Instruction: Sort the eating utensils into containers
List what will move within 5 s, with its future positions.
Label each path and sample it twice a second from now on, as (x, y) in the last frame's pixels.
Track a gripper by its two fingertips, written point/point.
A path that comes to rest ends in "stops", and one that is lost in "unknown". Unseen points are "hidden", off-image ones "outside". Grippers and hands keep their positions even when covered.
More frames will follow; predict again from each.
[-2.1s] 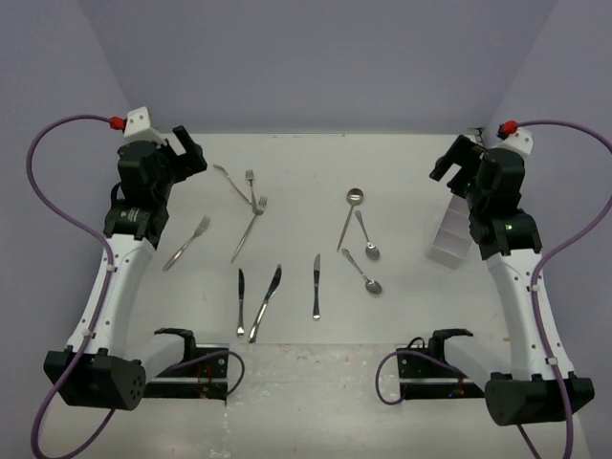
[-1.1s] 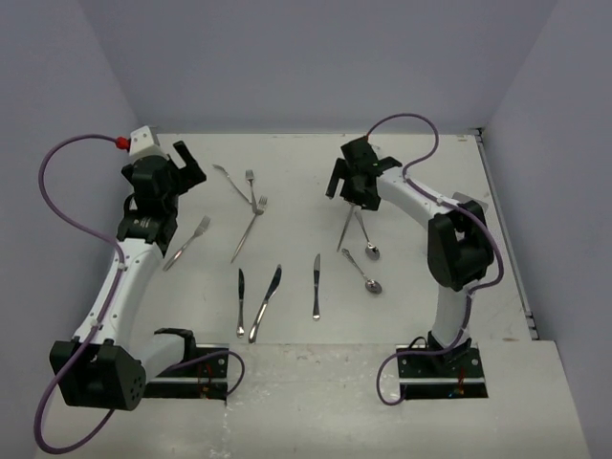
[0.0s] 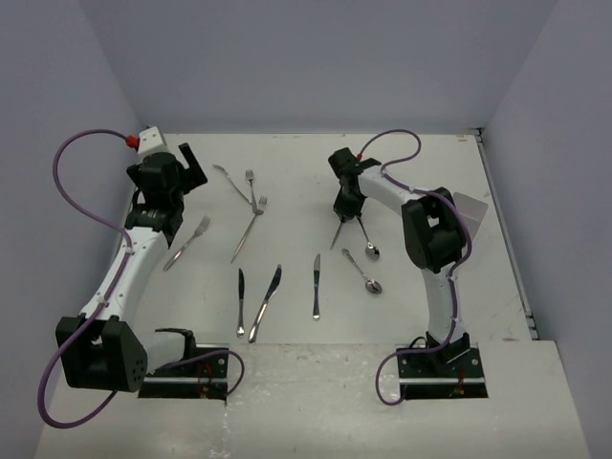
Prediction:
round-bowled long spoon: (345, 215) (350, 196) (448, 152) (460, 167) (460, 177) (466, 189) hidden hidden (449, 206) stops
long slim fork: (251, 229) (251, 229) (251, 229) (251, 229) (251, 229) (251, 229) (251, 229) (251, 229) (250, 228) (247, 227) (275, 223)
robot's left gripper: (161, 180)/(194, 167) (160, 181)/(194, 167) (160, 180)/(193, 166) (160, 178)/(194, 164) (161, 180)/(195, 167) (163, 181)/(197, 169) (172, 181)/(206, 171) (195, 184)/(227, 178) (225, 213)/(256, 214) (248, 224)/(249, 224) (279, 212)/(279, 212)
robot's right gripper: (345, 220)/(345, 220) (352, 197)/(352, 197) (444, 155)/(445, 155) (460, 171)/(461, 171) (464, 177)/(464, 177) (465, 192)/(467, 192) (458, 185)/(496, 182) (392, 178)/(426, 167) (354, 212)/(386, 205) (359, 208)/(393, 206) (342, 200)/(371, 199)

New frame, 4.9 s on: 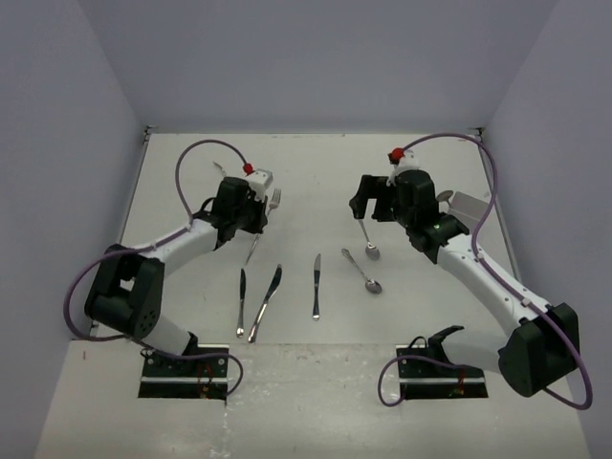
long slim fork: (264, 225) (318, 215) (326, 204) (349, 199) (451, 179) (483, 195) (463, 206) (444, 213) (443, 213) hidden hidden
robot's left gripper: (267, 221)/(267, 221) (322, 212)/(322, 212) (328, 202)/(328, 202) (323, 193)/(344, 210) (296, 182)/(325, 199) (266, 181)/(297, 193) (262, 183)/(293, 194) (262, 183)/(292, 196) (325, 203)/(327, 236) (336, 214)/(328, 245) (299, 210)/(305, 244)
robot's right gripper: (351, 202)/(382, 201) (318, 195)/(337, 193) (329, 192)/(338, 193) (334, 189)/(334, 189) (474, 170)/(474, 171) (480, 186)/(481, 186) (452, 199)/(455, 198) (439, 196)/(476, 191) (446, 175)/(484, 179) (382, 208)/(415, 204) (375, 191)/(396, 165)

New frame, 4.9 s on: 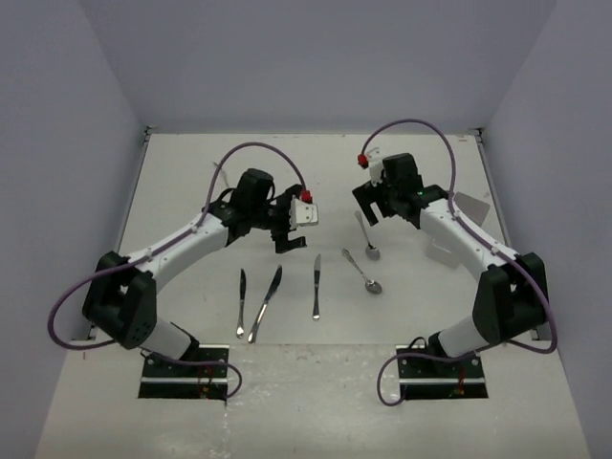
robot's left gripper: (306, 212)/(307, 246) (285, 211)/(299, 244) (290, 227)/(307, 256) (296, 239)/(314, 266) (294, 239)/(312, 266) (294, 241)/(313, 267) (292, 239)/(312, 265) (278, 214)/(304, 239) (249, 193)/(282, 217) stops
robot's right gripper: (370, 212)/(398, 194) (387, 163)/(388, 126) (386, 220)/(366, 196) (386, 251)/(362, 231) (382, 249)/(361, 231) (386, 257)/(364, 240) (361, 238)/(341, 213) (354, 130)/(383, 107) (374, 98)/(405, 87) (372, 114)/(405, 99) (354, 197)/(385, 199)

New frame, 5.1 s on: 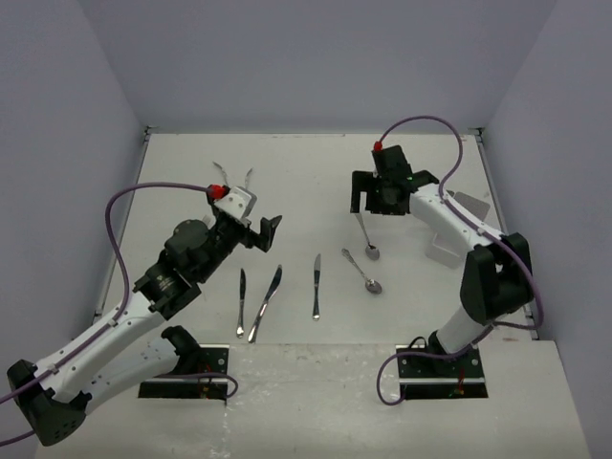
oval metal spoon: (368, 237) (368, 237) (366, 237) hidden hidden (478, 141) (504, 182) (501, 192) (495, 199) hidden (476, 209)
robot's left gripper: (247, 194)/(280, 215) (246, 192)/(280, 213) (241, 185)/(277, 199) (228, 181)/(265, 189) (217, 178)/(256, 183) (232, 186)/(268, 192) (230, 199)/(265, 205) (232, 205)/(267, 211) (231, 210)/(265, 215) (224, 214)/(259, 217) (225, 212)/(260, 216)
robot's right gripper: (353, 209)/(384, 211) (349, 230)/(377, 234) (363, 235)/(368, 236) (364, 231)/(364, 231) (393, 149)/(394, 149) (469, 139)/(469, 139) (501, 184)/(501, 184) (501, 199)/(501, 199) (487, 202)/(487, 202) (473, 207)/(468, 198) (494, 171)/(480, 136)

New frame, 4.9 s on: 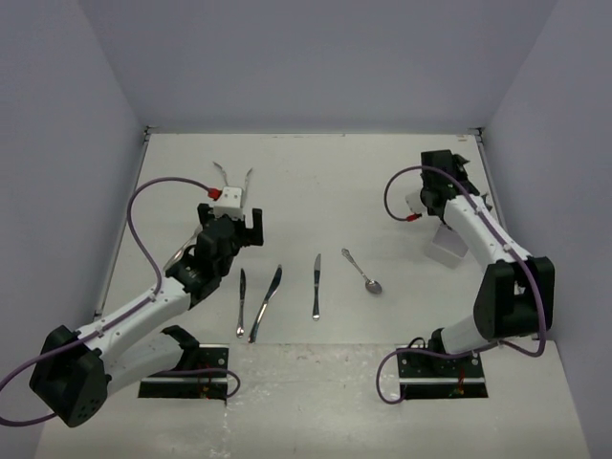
ornate-handled spoon: (363, 273) (363, 273) (363, 273) (363, 273) (363, 273) (364, 246) (416, 182) (494, 159) (502, 188) (502, 198) (503, 200)
robot's left gripper: (224, 215)/(258, 218) (227, 195)/(263, 199) (223, 192)/(260, 194) (227, 196)/(263, 200) (230, 196)/(265, 202) (226, 195)/(262, 201) (219, 195)/(256, 200) (213, 197)/(250, 200) (211, 203)/(248, 205) (218, 205)/(254, 209) (219, 203)/(255, 208)
robot's right gripper: (484, 193)/(467, 163) (496, 132)/(507, 91) (383, 108)/(423, 95) (350, 248)/(380, 238) (348, 272)/(372, 265) (359, 269)/(360, 269) (415, 151)/(416, 151) (485, 157)/(485, 156) (493, 192)/(492, 192) (494, 198)/(494, 198) (495, 204)/(494, 204)

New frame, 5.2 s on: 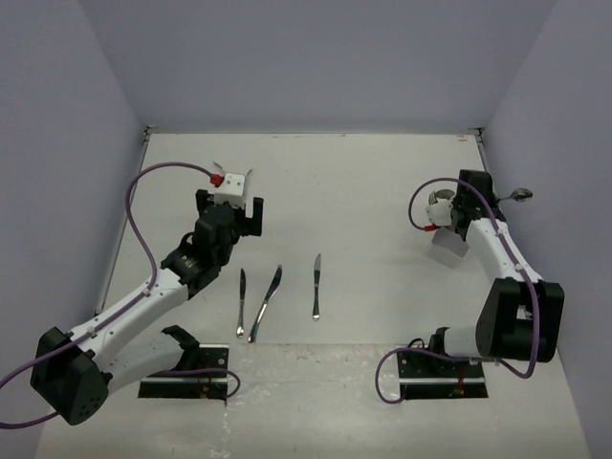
ornate-handled spoon: (504, 200) (480, 206) hidden hidden hidden (476, 214) stops
metal table knife: (317, 286) (317, 286) (317, 286) (317, 286) (317, 286) (317, 286) (317, 286) (317, 286) (316, 285) (325, 270) (348, 237)
robot's left gripper: (220, 203)/(256, 208) (220, 201)/(256, 207) (216, 197)/(253, 204) (218, 192)/(255, 198) (212, 211)/(248, 208) (211, 238)/(246, 232) (217, 248)/(251, 243) (215, 247)/(249, 240) (215, 247)/(250, 241) (214, 243)/(249, 237) (216, 239)/(250, 233)
robot's right gripper: (496, 200)/(496, 200) (490, 211)/(485, 198) (512, 195)/(504, 158) (396, 140)/(429, 100) (308, 174)/(336, 159) (296, 265)/(327, 256) (301, 296)/(332, 291) (312, 298)/(322, 297) (314, 296)/(319, 295) (322, 287)/(323, 287) (364, 239)/(365, 239)

